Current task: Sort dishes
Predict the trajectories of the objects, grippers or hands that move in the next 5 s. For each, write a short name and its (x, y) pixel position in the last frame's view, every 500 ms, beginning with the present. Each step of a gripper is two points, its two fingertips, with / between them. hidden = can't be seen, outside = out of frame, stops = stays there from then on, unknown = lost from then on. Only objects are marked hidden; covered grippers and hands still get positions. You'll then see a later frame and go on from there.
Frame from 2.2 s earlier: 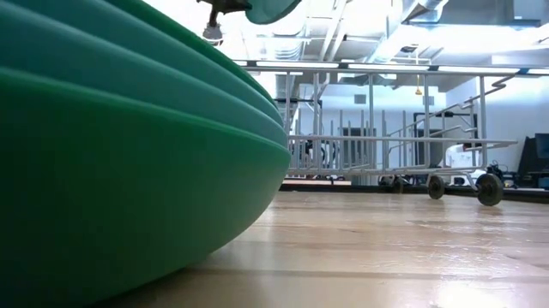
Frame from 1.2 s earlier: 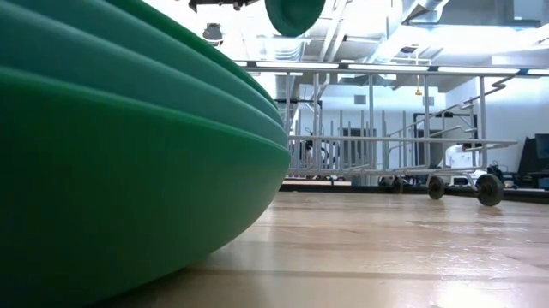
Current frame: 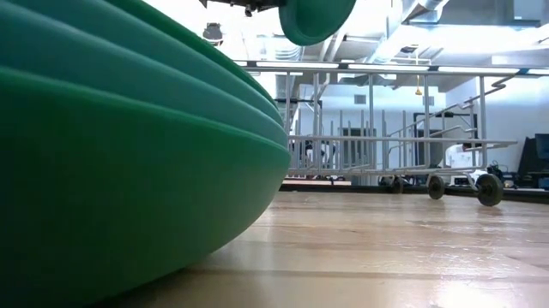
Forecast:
teal plate: (317, 2) (315, 3) (312, 5) (306, 0) hidden hidden hidden hidden (273, 0) (261, 32) (250, 51)
robot's left gripper: outside (288, 6)/(288, 6) (285, 6)/(285, 6) outside outside outside outside outside outside (206, 6)/(212, 1) (192, 70)/(198, 66)
robot's right gripper: outside outside outside outside outside outside outside outside outside (261, 1)/(261, 2) (258, 23)/(258, 23)

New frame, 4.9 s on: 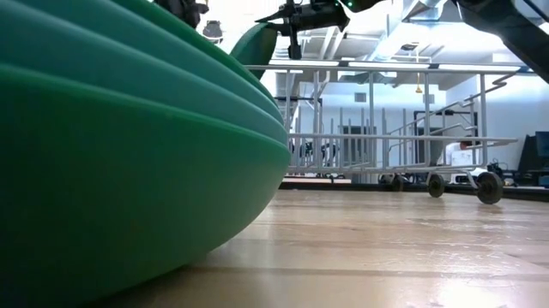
teal plate: (251, 58) (246, 21) (262, 36) (257, 62) (254, 78) (249, 82) (242, 92) (237, 99) (238, 103) (238, 121) (238, 122)
robot's left gripper: (190, 61)/(197, 57) (192, 83)/(199, 80) (191, 88)/(197, 84) (191, 107)/(197, 102) (192, 111)/(198, 106) (194, 111)/(200, 106) (194, 111)/(200, 106) (193, 116)/(199, 111) (197, 117)/(203, 112) stops
robot's right gripper: (258, 23)/(258, 23) outside outside (246, 34)/(247, 35) (255, 47)/(255, 47) (247, 55)/(247, 55) (240, 50)/(240, 50) (233, 58)/(233, 58) (232, 65)/(233, 67) (225, 79)/(226, 81) (224, 79)/(229, 87)

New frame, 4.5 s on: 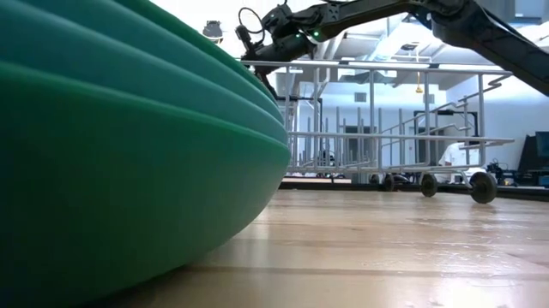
robot's left gripper: (198, 117)/(204, 111) (198, 117)/(204, 111) (197, 113)/(203, 106) (186, 100)/(192, 94) (184, 106)/(190, 100) (170, 122)/(176, 119) (168, 124)/(175, 120) (183, 111)/(190, 106) outside outside outside
robot's right gripper: (225, 79)/(226, 81) (224, 79)/(229, 87) (229, 71)/(238, 87) (253, 43)/(260, 59) (282, 29)/(290, 44) (289, 20)/(298, 37) (299, 16)/(309, 32) outside outside outside outside

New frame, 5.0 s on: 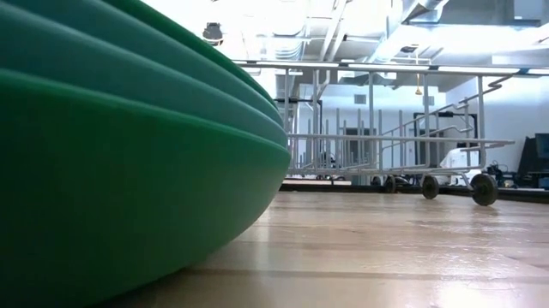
green plate: (94, 94) (94, 94) (94, 94) (89, 95) (87, 102) (97, 74) (112, 0) hidden hidden hidden hidden
teal plate: (94, 120) (94, 120) (94, 120) (89, 123) (86, 139) (87, 151) (86, 130) stops
teal plate: (94, 147) (94, 147) (94, 147) (89, 149) (86, 158) (87, 167) stops
robot's left gripper: outside outside outside outside (7, 87)/(7, 87) (20, 50)/(20, 50) outside outside outside outside outside

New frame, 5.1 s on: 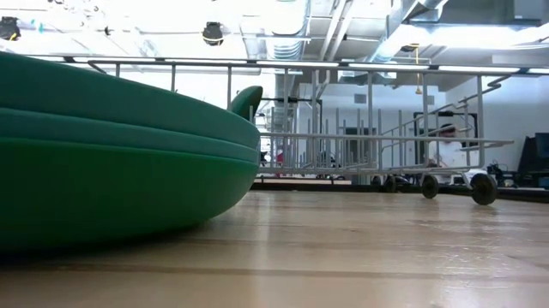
robot's left gripper: outside outside outside outside outside (227, 9)/outside (232, 13)/outside (235, 12)/outside outside outside outside

